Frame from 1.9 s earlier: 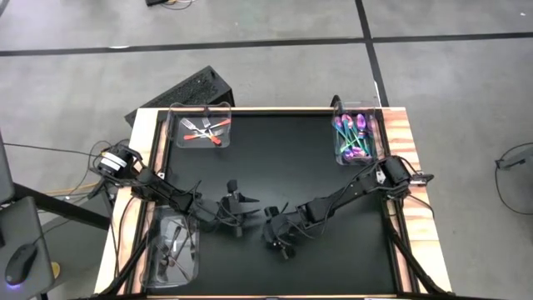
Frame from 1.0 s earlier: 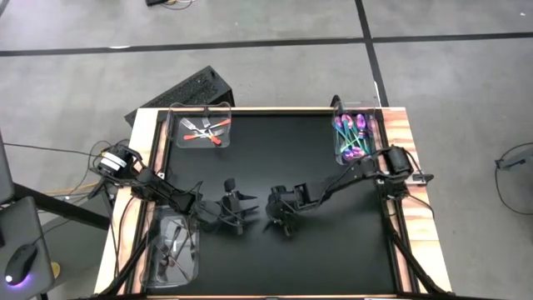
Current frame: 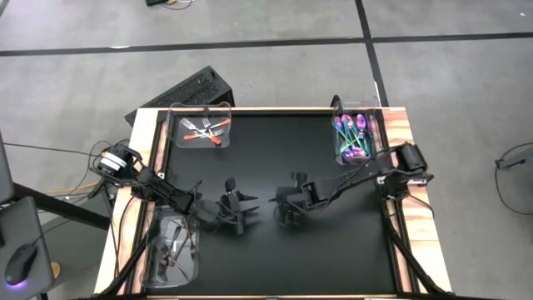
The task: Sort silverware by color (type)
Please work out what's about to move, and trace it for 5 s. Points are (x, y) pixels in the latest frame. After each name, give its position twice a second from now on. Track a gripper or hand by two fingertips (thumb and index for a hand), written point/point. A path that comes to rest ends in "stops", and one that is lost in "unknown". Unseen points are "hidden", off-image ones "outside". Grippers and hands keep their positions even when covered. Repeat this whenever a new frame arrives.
black utensil: (281, 199) (286, 192) (280, 192) (277, 192) (274, 198) (258, 209) (229, 217) (213, 237) (201, 236) (193, 238) (181, 238)
robot's left gripper: (258, 199)/(259, 207) (265, 192)/(266, 200) (271, 192)/(271, 203) (271, 183)/(272, 193) (272, 194)/(272, 195) (247, 202)/(247, 202) (220, 203)/(220, 203) (205, 221)/(205, 221) (192, 215)/(192, 215) (184, 220)/(184, 220) (172, 231)/(172, 231)
robot's right gripper: (284, 198)/(284, 198) (287, 190)/(287, 190) (280, 193)/(280, 193) (278, 194)/(278, 194) (275, 199)/(276, 198) (273, 194)/(275, 186) (272, 168)/(276, 161) (272, 178)/(276, 171) stops

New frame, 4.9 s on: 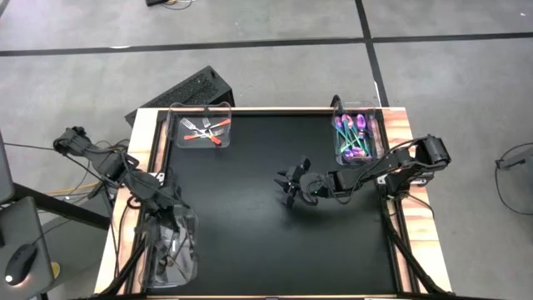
robot's left gripper: (176, 229)/(176, 229) (169, 229)/(169, 229) (178, 219)/(178, 222) (180, 195)/(183, 204) (221, 176)/(223, 185) (218, 161)/(220, 167) (202, 152)/(203, 157) (203, 156)/(203, 156) (200, 157)/(200, 157) (205, 163)/(205, 163) (205, 163)/(205, 163)
robot's right gripper: (274, 180)/(277, 173) (274, 179)/(277, 172) (274, 188)/(277, 180) (284, 190)/(286, 182) (315, 180)/(315, 173) (331, 173)/(331, 168) (332, 173)/(332, 172) (332, 176)/(332, 176) (336, 182)/(336, 182) stops

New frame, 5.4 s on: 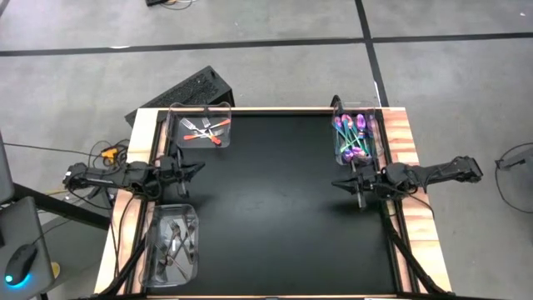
robot's left gripper: (205, 165)/(205, 165) (204, 160)/(204, 160) (197, 163)/(197, 163) (206, 179)/(206, 179) stops

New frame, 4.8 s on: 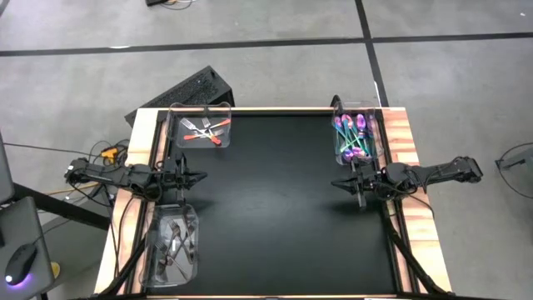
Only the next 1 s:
human hand: outside (0, 281)/(11, 263) (0, 262)/(13, 247)

